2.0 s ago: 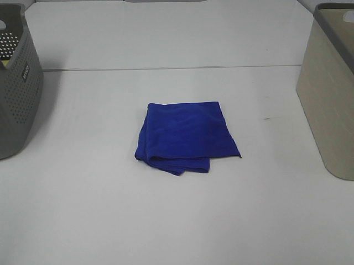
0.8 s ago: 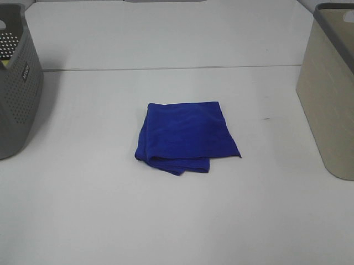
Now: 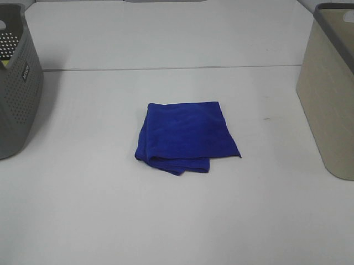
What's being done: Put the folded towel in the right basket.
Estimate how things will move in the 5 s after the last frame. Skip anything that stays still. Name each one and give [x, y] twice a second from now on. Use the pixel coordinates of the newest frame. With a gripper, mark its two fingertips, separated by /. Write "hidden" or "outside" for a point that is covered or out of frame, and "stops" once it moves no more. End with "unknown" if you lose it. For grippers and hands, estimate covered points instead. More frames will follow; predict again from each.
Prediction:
black robot gripper: outside outside outside outside outside outside outside outside [264, 30]/[292, 61] [221, 94]/[251, 113] [211, 106]/[238, 126]

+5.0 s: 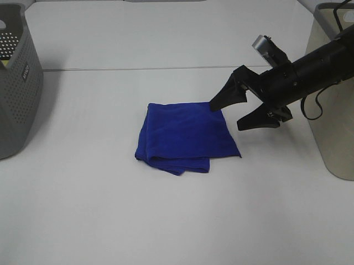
folded blue towel: [186, 136] [186, 136] [186, 136] [186, 136] [188, 136] [203, 138] [203, 138] [203, 138] [178, 141] [158, 141] [147, 139]
black robot gripper: [211, 106]/[238, 126] [202, 94]/[231, 117] [183, 120]/[213, 126] [187, 129]/[219, 136] [193, 130]/[228, 136] [208, 127]/[243, 134] [215, 112]/[251, 117] [213, 125]/[248, 129] [181, 138]/[218, 142] [168, 146]/[194, 149] [171, 151]/[176, 153]

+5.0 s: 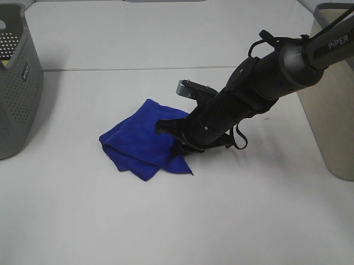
folded blue towel: [147, 139] [152, 139] [185, 88] [275, 51] [353, 23] [351, 43] hidden hidden hidden hidden hidden
black robot gripper: [171, 151]/[176, 153] [177, 141]/[181, 142] [189, 52]/[193, 54] outside outside outside outside outside outside outside outside

